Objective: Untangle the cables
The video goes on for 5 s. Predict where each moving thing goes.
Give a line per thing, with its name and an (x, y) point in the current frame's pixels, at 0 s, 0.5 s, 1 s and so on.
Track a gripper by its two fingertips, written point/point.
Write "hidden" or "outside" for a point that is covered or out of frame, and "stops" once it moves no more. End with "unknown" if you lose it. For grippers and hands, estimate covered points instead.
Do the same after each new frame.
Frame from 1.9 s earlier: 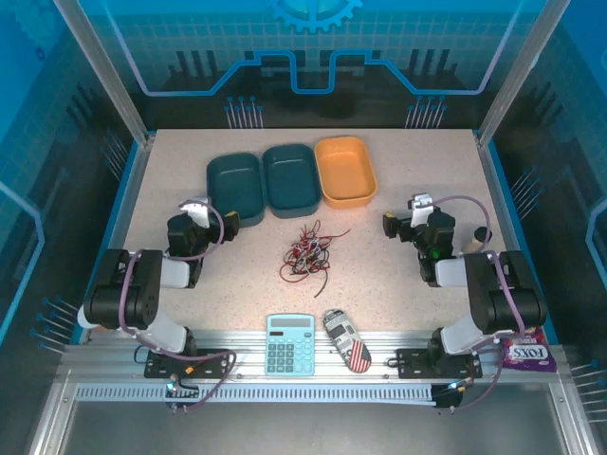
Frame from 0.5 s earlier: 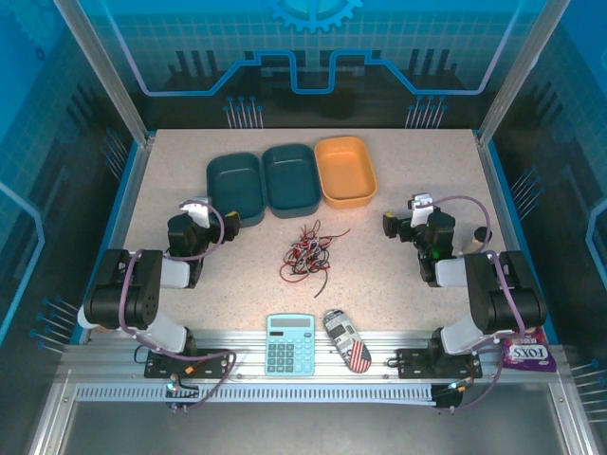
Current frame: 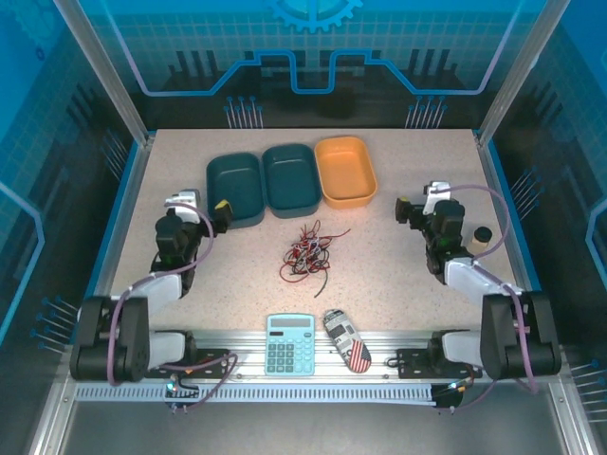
white cable: (308, 250) (308, 250) (308, 250) (308, 250) (308, 250) (311, 248) (312, 242) (314, 234) (315, 224) (318, 209) (326, 187)
white cable: (307, 253) (307, 253) (307, 253) (307, 253) (307, 253) (309, 253) (311, 253) (312, 252) (313, 249) (314, 248) (317, 246)
robot's left gripper: (192, 201)/(224, 202) (199, 215)/(228, 210) (250, 246)/(276, 247) (259, 244)/(284, 246) (262, 246)/(287, 249) (268, 241)/(292, 246) (280, 232)/(298, 241) (297, 221)/(312, 234) (308, 224)/(319, 234) (308, 227)/(319, 235) (308, 234)/(317, 240)
robot's right gripper: (405, 199)/(438, 200) (370, 213)/(406, 216) (330, 245)/(350, 245) (311, 239)/(326, 240) (314, 239)/(319, 239) (313, 224)/(313, 224) (312, 202)/(312, 202) (314, 183)/(314, 183) (313, 171)/(313, 171) (324, 156)/(324, 156) (348, 124)/(348, 124)

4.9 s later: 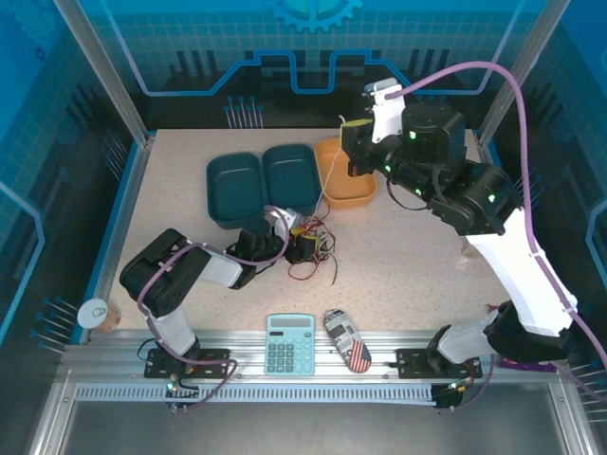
white cable: (325, 189) (334, 173) (350, 155) (405, 156) (369, 161) (374, 160) (373, 153) (357, 164) (341, 175) (338, 172) (349, 149)
robot's left gripper: (308, 233)/(318, 240) (307, 237)/(315, 243) (306, 240)/(315, 246) (304, 241)/(314, 247) (297, 233)/(317, 245) (274, 224)/(298, 238) (265, 214)/(291, 233) (290, 208)/(307, 223) (304, 205)/(320, 222) (309, 207)/(321, 219) (287, 204)/(310, 219)
robot's right gripper: (344, 129)/(344, 129) (356, 119)/(356, 119) (373, 104)/(373, 104) (402, 83)/(402, 83) (404, 88)/(404, 88) (395, 92)/(395, 92) (382, 96)/(382, 96) (358, 102)/(358, 102) (350, 103)/(350, 103) (343, 102)/(343, 102) (360, 76)/(360, 76)

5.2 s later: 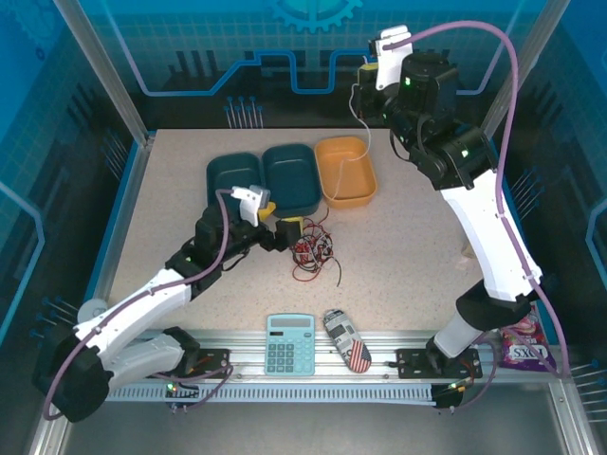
white cable: (355, 139) (362, 136) (346, 133) (363, 120) (360, 140) (356, 154) (353, 163) (348, 167) stops
robot's left gripper: (276, 206)/(301, 220) (264, 214)/(291, 225) (254, 222)/(283, 233) (252, 225)/(281, 235) (252, 226)/(281, 236) (250, 227)/(279, 237) (249, 228)/(279, 237) (249, 228)/(279, 237) (250, 229)/(279, 238) (250, 230)/(279, 238) (251, 236)/(280, 242)
robot's right gripper: (367, 70)/(367, 70) (362, 67)/(362, 67) (351, 73)/(351, 73) (371, 50)/(371, 50) (364, 77)/(364, 77) (351, 112)/(351, 112) (333, 126)/(333, 126) (325, 142)/(325, 142) (341, 164)/(341, 164) (352, 174)/(360, 174) (358, 180)/(371, 180)

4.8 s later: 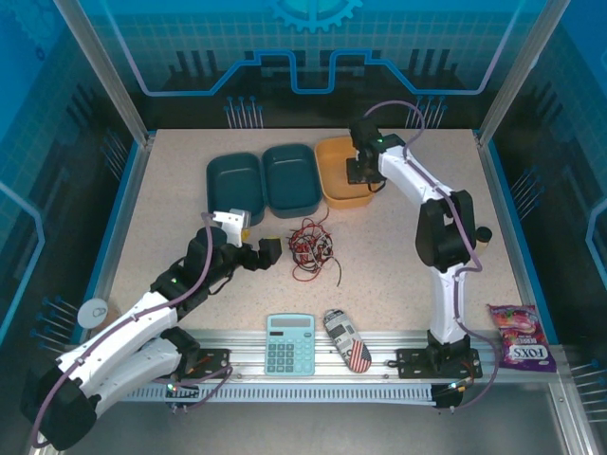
robot's left gripper: (249, 233)/(279, 240) (261, 238)/(289, 242) (277, 226)/(301, 228) (291, 233)/(302, 232) (287, 245)/(294, 244) stops
robot's right gripper: (355, 179)/(366, 178) (350, 205)/(376, 205) (325, 242)/(360, 240) (329, 248)/(344, 248) (322, 251)/(332, 252) (314, 248)/(324, 248) (317, 248)/(326, 249) (319, 251)/(328, 252) (318, 258)/(327, 259) (320, 251)/(329, 252) (327, 242)/(327, 242)

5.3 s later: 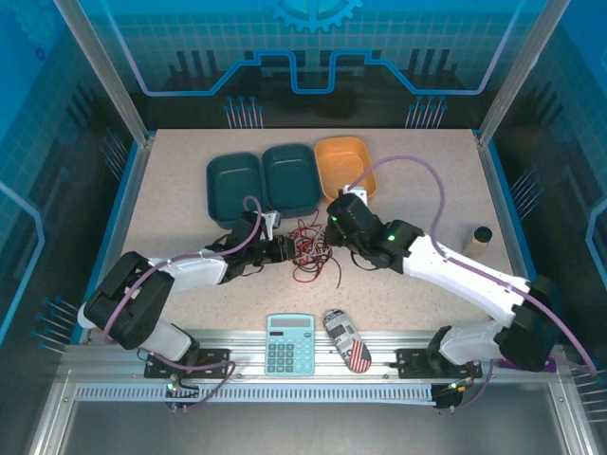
white cable: (322, 244) (338, 234) (343, 230) (338, 227) (335, 218) (342, 202) (356, 182) (347, 159) (348, 160) (344, 167) (354, 151)
robot's left gripper: (291, 248)/(295, 247) (292, 247)/(293, 247) (288, 243)/(301, 242) (302, 234)/(320, 249) (326, 242)/(336, 254) (320, 249)/(320, 249) (305, 244)/(322, 258) (284, 228)/(310, 247) (266, 229)/(295, 242) (262, 233)/(291, 244) (260, 235)/(289, 245)
robot's right gripper: (335, 224)/(335, 224) (347, 207)/(347, 207) (350, 200)/(350, 200) (344, 203)/(344, 203) (336, 201)/(336, 201) (357, 183)/(357, 183) (367, 152)/(367, 152) (362, 112)/(362, 112) (349, 123)/(349, 123) (351, 153)/(351, 153) (356, 116)/(356, 116)

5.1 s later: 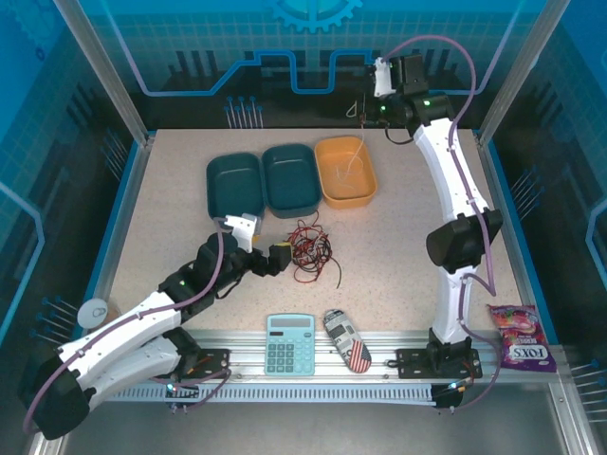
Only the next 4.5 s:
white cable: (356, 148) (356, 155) (347, 163) stops
robot's left gripper: (259, 235)/(289, 245) (258, 234)/(287, 244) (256, 235)/(286, 244) (255, 236)/(285, 244) (255, 241)/(285, 247) (261, 244)/(292, 246) (274, 245)/(302, 246) (277, 243)/(303, 243) (278, 244)/(304, 243) (277, 248)/(303, 247)
robot's right gripper: (358, 110)/(358, 110) (359, 122)/(360, 122) (345, 147)/(348, 146) (340, 164)/(349, 163) (343, 196)/(361, 194) (341, 232)/(374, 229) (337, 222)/(361, 224) (333, 225)/(349, 228) (328, 225)/(341, 228) (333, 230)/(333, 230)

